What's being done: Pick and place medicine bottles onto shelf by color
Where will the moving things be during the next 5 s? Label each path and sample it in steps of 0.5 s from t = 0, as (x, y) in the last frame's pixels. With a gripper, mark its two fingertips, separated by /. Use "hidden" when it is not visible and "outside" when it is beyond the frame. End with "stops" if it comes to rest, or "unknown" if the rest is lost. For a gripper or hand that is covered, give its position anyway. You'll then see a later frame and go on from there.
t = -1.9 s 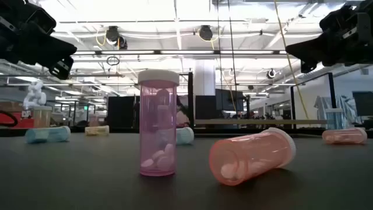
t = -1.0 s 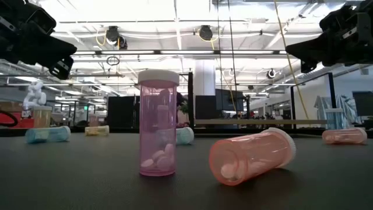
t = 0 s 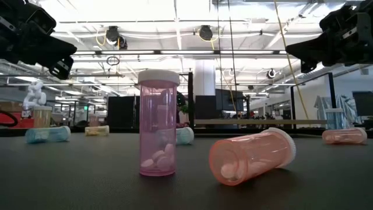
left gripper: (76, 50)/(76, 48) (77, 48)/(77, 46) (80, 30)/(80, 27) (86, 10)/(84, 7) (101, 24)/(100, 21) (119, 33)/(120, 30) (113, 53)/(117, 50) (99, 90)/(109, 88) (94, 113)/(109, 112) (91, 112)/(104, 111) (86, 115)/(98, 115)
right gripper: (286, 50)/(286, 48) (279, 61)/(279, 59) (275, 61)/(275, 59) (267, 49)/(267, 46) (258, 33)/(258, 31) (245, 39)/(244, 32) (231, 44)/(228, 34) (227, 45)/(222, 35) (232, 52)/(227, 44) (233, 54)/(229, 46) (233, 54)/(229, 46)

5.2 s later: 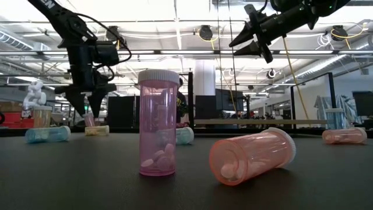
small pink pill bottle: (90, 123) (92, 123) (92, 123) (115, 104) (153, 71) (188, 57) (214, 63) (221, 41) (228, 31) (227, 26) (224, 13)
left gripper: (83, 117)/(96, 118) (86, 119)/(99, 118) (87, 121)/(97, 121) (111, 103)/(118, 103) (150, 71)/(157, 69) (186, 57)/(192, 54) (212, 62)/(218, 59) (218, 41)/(224, 35) (224, 31)/(230, 24) (222, 26)/(229, 17) (217, 11)/(224, 2)
right gripper: (233, 54)/(229, 46) (233, 54)/(229, 46) (233, 54)/(229, 46) (236, 52)/(232, 44) (241, 49)/(237, 41) (245, 50)/(242, 43) (245, 52)/(242, 46) (233, 40)/(234, 32) (228, 41)/(228, 30) (227, 33)/(227, 25) (224, 21)/(226, 13)

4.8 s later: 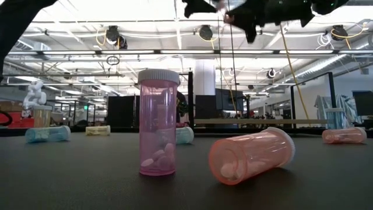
small pink pill bottle: (224, 13) hidden hidden hidden hidden (217, 13) (219, 16) (219, 16) (219, 16) (217, 28) (212, 57)
left gripper: (217, 11)/(224, 2) outside outside outside outside (215, 17)/(224, 12) (216, 20)/(225, 16) (216, 20)/(224, 16) (215, 20)/(224, 16) (206, 20)/(215, 16) (183, 19)/(194, 16)
right gripper: (224, 21)/(226, 13) outside outside outside outside (232, 16)/(231, 2) (220, 12)/(218, 0) (219, 14)/(217, 3) (218, 15)/(217, 5) (216, 25)/(215, 17) (210, 53)/(211, 47)

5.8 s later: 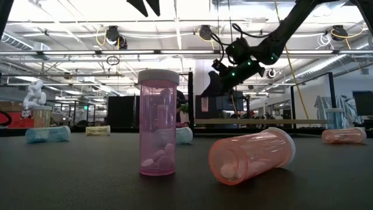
small pink pill bottle: (205, 103) (203, 111) stops
small yellow pill bottle: (98, 131) (98, 131) (98, 131) (98, 131) (98, 131) (98, 131) (98, 131) (100, 131) (102, 131) (112, 107) (147, 42)
left gripper: (147, 16)/(159, 16) (147, 18)/(159, 18) (146, 22)/(158, 20) (146, 23)/(158, 22) (148, 49)/(160, 48) (123, 84)/(131, 83) (98, 118)/(102, 117) (97, 134)/(101, 132) (94, 137)/(101, 135) (106, 113)/(112, 110) (145, 52)/(150, 45)
right gripper: (201, 96)/(205, 95) (200, 105)/(205, 103) (200, 106)/(207, 104) (205, 86)/(211, 88) (231, 40)/(226, 33) (236, 41)/(232, 32) (241, 41)/(238, 32) (240, 39)/(236, 28) (236, 33)/(233, 20) (229, 20)/(227, 7) (209, 2)/(209, 0)

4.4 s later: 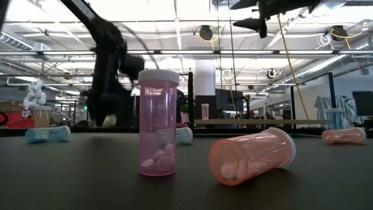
small yellow pill bottle: (105, 122) (141, 48) (171, 19) (176, 18) (180, 18) (185, 17) (185, 15) (190, 10) (207, 27) (222, 67) (222, 86)
left gripper: (98, 127)/(104, 124) (139, 57)/(143, 51) (172, 32)/(174, 23) (177, 31)/(179, 22) (182, 30)/(184, 21) (187, 30)/(189, 20) (188, 30)/(190, 19) (187, 30)/(190, 14) (183, 31)/(188, 10) (179, 33)/(185, 13) (177, 36)/(183, 19)
right gripper: (233, 24)/(230, 9) (214, 2)/(214, 0) (191, 2)/(192, 0) (190, 7)/(190, 1) (189, 12)/(188, 2) (188, 16)/(186, 3) (188, 15)/(186, 2) (192, 10)/(190, 1) (207, 23)/(207, 20) (218, 60)/(221, 57) (218, 80)/(222, 77)

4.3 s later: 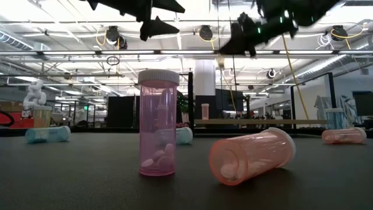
small yellow pill bottle: (221, 59) (222, 79) (222, 98) (222, 110) stops
left gripper: (180, 32)/(185, 11) (178, 34)/(184, 16) (176, 37)/(183, 22) (175, 40)/(181, 26) (174, 42)/(180, 30) (173, 43)/(180, 31) (172, 45)/(179, 32) (159, 48)/(167, 35) (139, 52)/(149, 40) (114, 57)/(129, 49) (89, 63)/(109, 58)
right gripper: (219, 52)/(221, 50) (218, 72)/(221, 69) (218, 91)/(222, 89) (218, 103)/(223, 102) (220, 106)/(225, 104) (220, 101)/(228, 101) (222, 73)/(229, 76) (220, 29)/(225, 31) (218, 0)/(221, 0) (217, 0)/(220, 0) (215, 0)/(218, 0)

